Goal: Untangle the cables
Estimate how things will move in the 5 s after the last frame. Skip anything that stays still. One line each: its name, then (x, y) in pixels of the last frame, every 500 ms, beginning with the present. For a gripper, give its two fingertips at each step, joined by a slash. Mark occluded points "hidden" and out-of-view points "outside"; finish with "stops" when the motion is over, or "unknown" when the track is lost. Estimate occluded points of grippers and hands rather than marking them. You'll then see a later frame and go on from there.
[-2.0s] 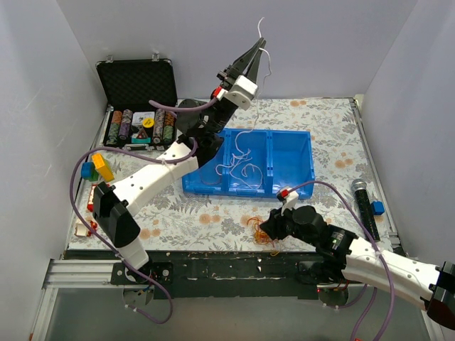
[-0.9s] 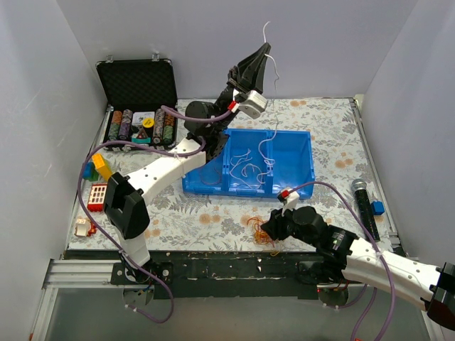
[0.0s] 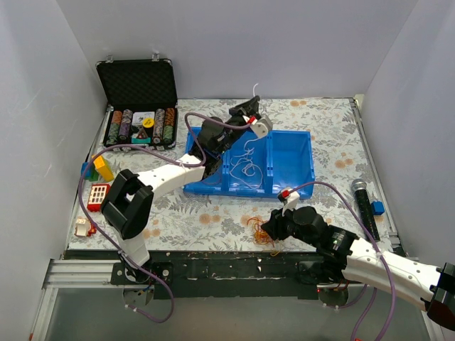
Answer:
yellow cable: (266, 236) (266, 236) (266, 236) (266, 236) (266, 236) (266, 236) (266, 236) (268, 235) (272, 231) (272, 227) (265, 220)
red-orange cable: (261, 230) (261, 230) (261, 230) (261, 230) (261, 230) (261, 230) (261, 230) (261, 227) (256, 218) (253, 212) (253, 211)
red-orange cable: (262, 232) (262, 232) (262, 232) (262, 232) (262, 232) (262, 232) (263, 232) (261, 229) (256, 221) (253, 215) (253, 213)
yellow cable: (263, 234) (263, 234) (263, 234) (263, 234) (263, 234) (263, 234) (263, 234) (261, 231) (256, 223) (253, 217) (253, 215)
robot's left gripper: (258, 97)/(259, 98) (250, 137)/(251, 138) (249, 152)/(250, 153) (249, 151)/(256, 172) (253, 144)/(259, 171) (248, 204)/(244, 222) (251, 213)/(249, 227) (254, 217)/(254, 218) (251, 183)/(252, 184) (249, 184)/(249, 185) (251, 180)/(251, 182)
robot's right gripper: (261, 226)/(267, 222) (262, 225)/(268, 221) (262, 225)/(268, 221) (262, 225)/(268, 221) (264, 224)/(270, 221) (267, 213)/(271, 210) (269, 214)/(273, 212) (269, 214)/(273, 212) (264, 216)/(276, 210) (254, 195)/(268, 185) (243, 194)/(254, 184)

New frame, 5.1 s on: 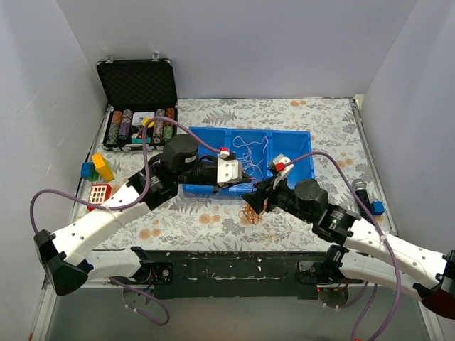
yellow cable: (263, 219) (269, 212) (283, 192) (290, 177) (292, 171) (284, 175) stops
red-orange cable: (252, 210) (240, 207) (239, 214) (242, 211) (238, 215) (237, 217) (236, 219) (237, 212) (235, 208) (240, 207) (249, 199)
red-orange cable: (252, 213) (240, 209) (239, 215) (242, 212) (238, 216) (236, 219) (235, 221) (237, 214) (235, 210) (239, 211) (247, 208)
yellow cable: (252, 215) (239, 210) (238, 217) (240, 214) (236, 218) (234, 220) (233, 222) (235, 215) (234, 211) (239, 213) (242, 218)
robot's left gripper: (252, 179)/(252, 181) (238, 192)/(238, 193) (233, 200)/(233, 202) (232, 200)/(232, 202) (232, 200)/(232, 202) (232, 200)/(232, 202) (232, 200)/(232, 202) (233, 193)/(233, 195) (237, 190)/(237, 191) (240, 185)/(240, 187) (247, 165)/(248, 166)
robot's right gripper: (242, 194)/(253, 185) (261, 181)/(273, 170) (262, 154)/(279, 143) (278, 126)/(295, 118) (278, 133)/(291, 128) (268, 137)/(279, 139) (268, 139)/(269, 151) (246, 181)/(256, 172) (240, 198)/(251, 185) (230, 193)/(236, 186) (230, 195)/(233, 192)

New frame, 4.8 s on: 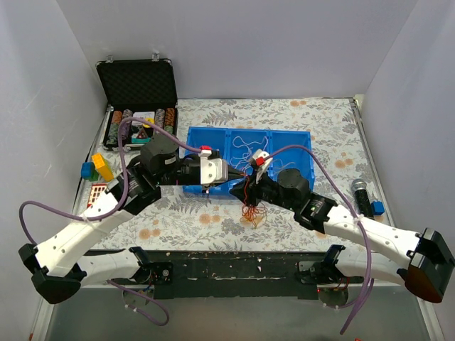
red-orange cable: (252, 208) (243, 182) (256, 173) (251, 196) (252, 197) (246, 184) (243, 143) (254, 128) (201, 132) (201, 144) (204, 149)
red-orange cable: (252, 214) (238, 197) (255, 182) (248, 219) (249, 220) (241, 224) (237, 222) (237, 228) stops
yellow cable: (252, 218) (222, 217) (253, 189) (245, 232) (246, 232) (242, 231) (239, 230) stops
robot's left gripper: (244, 175)/(245, 176) (250, 135)/(250, 137) (251, 137)/(251, 139) (251, 149)/(252, 151) (251, 146)/(251, 148) (248, 110)/(248, 112) (218, 44)/(220, 46) (215, 51)/(217, 53) (200, 77)/(202, 77) (187, 92)/(189, 93) (195, 104)/(196, 105)
robot's right gripper: (230, 190)/(233, 187) (238, 216)/(240, 213) (243, 198)/(255, 185) (246, 189)/(258, 173) (236, 184)/(240, 178) (238, 201)/(240, 199) (240, 223)/(247, 216) (242, 222)/(248, 215) (249, 218)/(254, 213) (253, 220)/(257, 216) (254, 220)/(258, 216)

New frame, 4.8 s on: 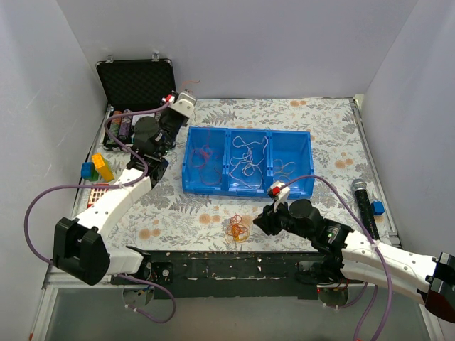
red-orange cable: (203, 144) (206, 158) (207, 162) stops
red-orange cable: (237, 228) (237, 228) (237, 228) (237, 228) (237, 228) (237, 228) (241, 216) (245, 204) (252, 173) (234, 107) (220, 117)
yellow cable: (237, 233) (237, 233) (237, 233) (237, 233) (237, 233) (237, 233) (241, 228) (245, 222) (250, 220) (253, 241) (254, 249)
robot's left gripper: (187, 91)/(188, 91) (200, 144)/(202, 146) (197, 137)/(210, 159) (231, 200)/(224, 226) (235, 211)/(231, 220) (236, 221)/(234, 223) (244, 202)/(244, 203) (252, 186)/(252, 187) (262, 144)/(262, 146) (231, 51)/(232, 53) (220, 65)/(221, 66)
robot's right gripper: (253, 220)/(258, 216) (255, 219)/(259, 215) (255, 218)/(260, 214) (255, 218)/(260, 214) (256, 216)/(260, 213) (257, 215)/(260, 212) (249, 216)/(260, 207) (240, 201)/(251, 190) (238, 195)/(242, 191) (245, 221)/(252, 215) (245, 231)/(256, 219)

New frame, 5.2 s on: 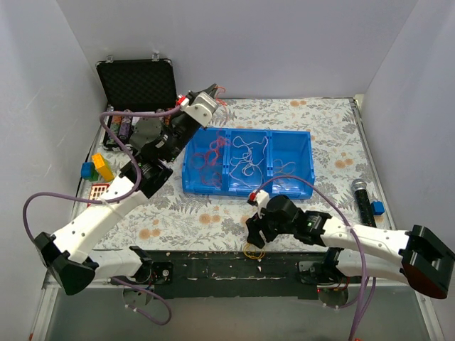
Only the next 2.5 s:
red-orange cable: (216, 135) (204, 153) (210, 164) (208, 166) stops
yellow cable: (254, 250) (256, 248) (256, 197) (285, 162) (285, 162) (284, 165)
robot's left gripper: (215, 84)/(216, 85) (201, 105)/(202, 106) (205, 126)/(206, 127) (201, 114)/(217, 128) (195, 102)/(218, 120) (188, 100)/(214, 112)
robot's right gripper: (247, 240)/(257, 228) (254, 238)/(254, 238) (259, 176)/(259, 176) (296, 152)/(296, 152) (294, 151)/(294, 151) (279, 143)/(300, 141)

